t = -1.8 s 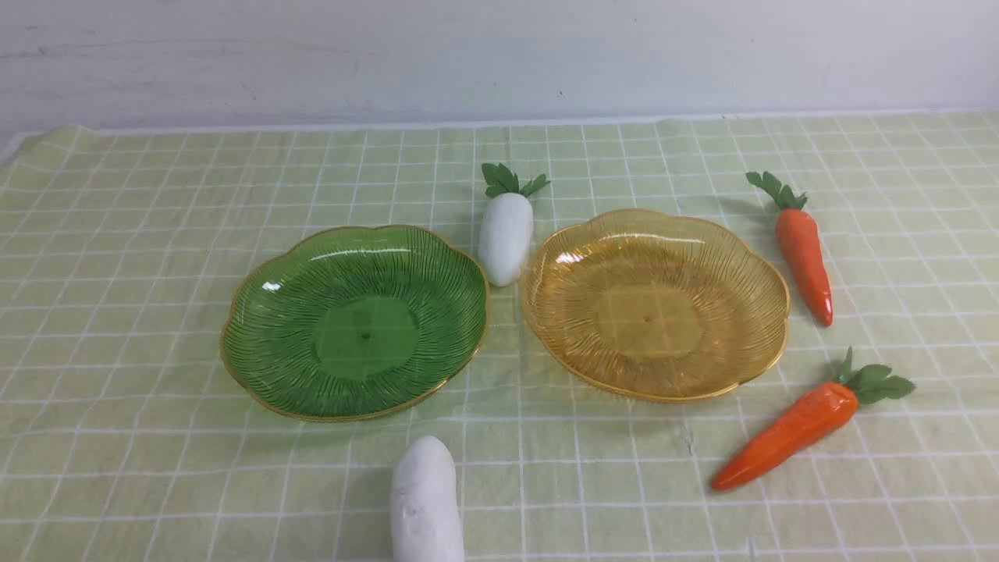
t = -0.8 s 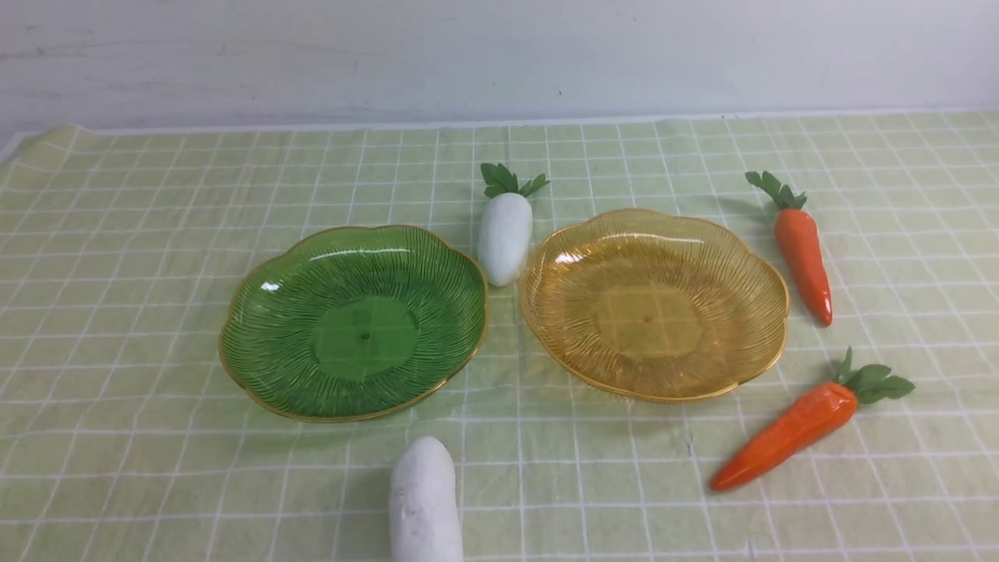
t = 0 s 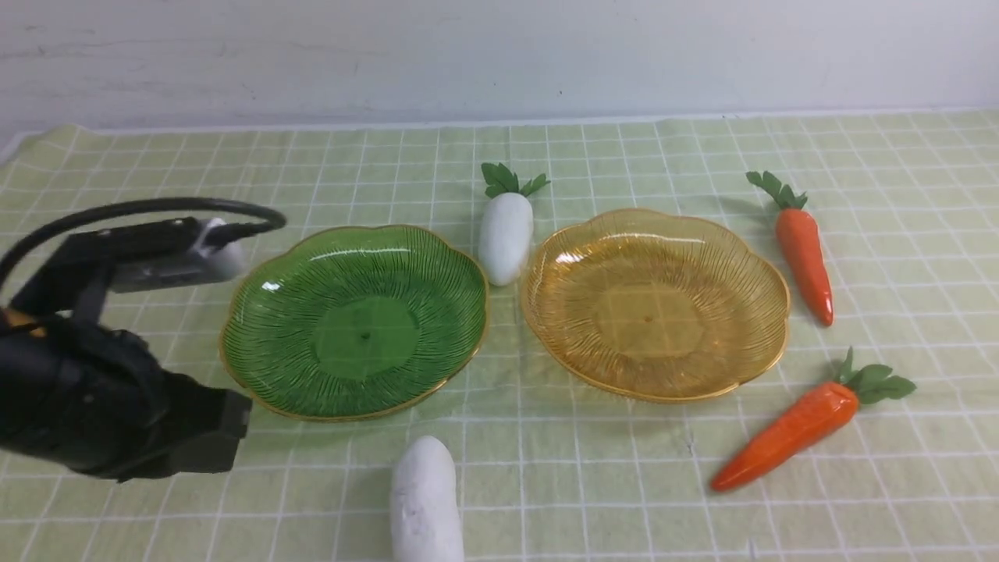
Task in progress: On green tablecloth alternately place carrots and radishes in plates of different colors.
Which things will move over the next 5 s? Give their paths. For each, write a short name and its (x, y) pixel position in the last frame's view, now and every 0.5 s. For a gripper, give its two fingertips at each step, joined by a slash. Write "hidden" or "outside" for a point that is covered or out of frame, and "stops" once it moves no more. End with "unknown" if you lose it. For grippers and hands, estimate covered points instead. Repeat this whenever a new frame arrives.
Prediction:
white radish: (426, 509) (426, 509) (401, 430) (376, 352) (336, 286) (357, 339) (354, 322) stops
white radish: (506, 231) (506, 231) (506, 231) (506, 231) (506, 231) (506, 231) (506, 231) (506, 231) (506, 231) (507, 230) (498, 172)
orange carrot: (805, 425) (805, 425) (805, 425) (805, 425) (805, 425) (805, 425) (856, 302) (759, 302) (661, 306) (629, 303) (627, 304)
robot's left gripper: (228, 454)/(228, 454) (381, 487)/(383, 488) (377, 480)/(459, 492) (392, 485)/(445, 497) (331, 265)/(383, 275) (327, 307)/(386, 317) (381, 165)/(397, 168) (472, 164)/(499, 167) (480, 204)/(536, 213) (498, 234)/(541, 241) (465, 110)/(512, 120)
robot's right gripper: outside outside (935, 397)/(935, 397) (910, 387)/(912, 387) (835, 378)/(898, 407) (801, 392)/(863, 423) (889, 288)/(925, 302) (726, 219)/(753, 230) (699, 244)/(762, 262) (711, 175)/(774, 187) (796, 162)/(850, 158)

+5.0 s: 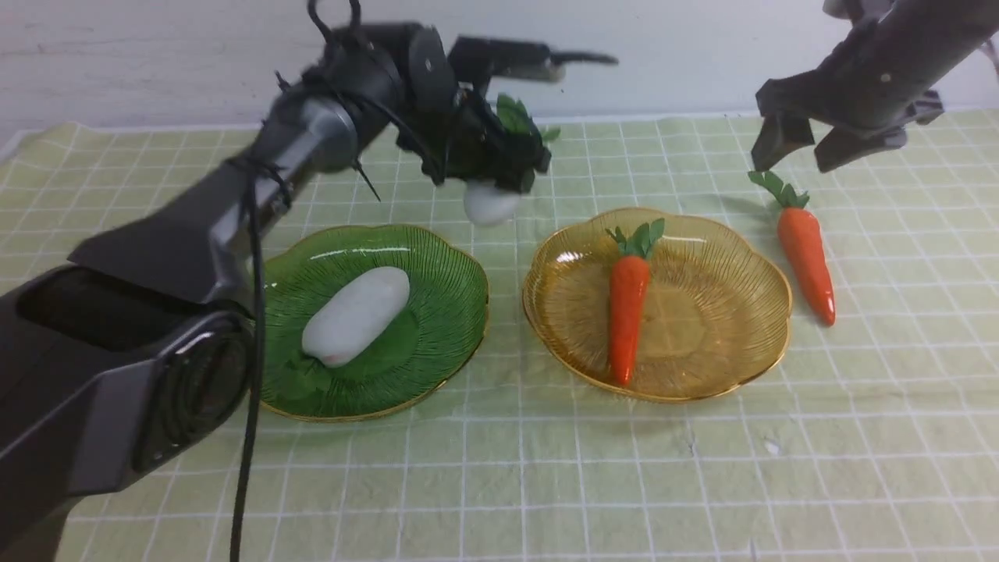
white radish: (498, 172) (398, 80) (333, 268) (339, 339) (378, 345) stops
orange carrot: (801, 251) (802, 251) (819, 212) (766, 183) (688, 245) (682, 275) stops
robot's left gripper: (465, 110)/(512, 120) (360, 92)/(417, 104) (272, 322)/(329, 340) (321, 333)/(370, 351) (346, 315)/(405, 346) (320, 239)/(363, 254) (169, 151)/(169, 151) (96, 403)/(96, 403) (61, 489)/(61, 489) (61, 489)/(61, 489) (29, 524)/(29, 524)
robot's right gripper: (796, 162)/(850, 158) (802, 232)/(853, 231) (806, 269)/(830, 270) (747, 159)/(771, 162) (694, 251)/(740, 255) (737, 91)/(788, 97) outside outside outside stops

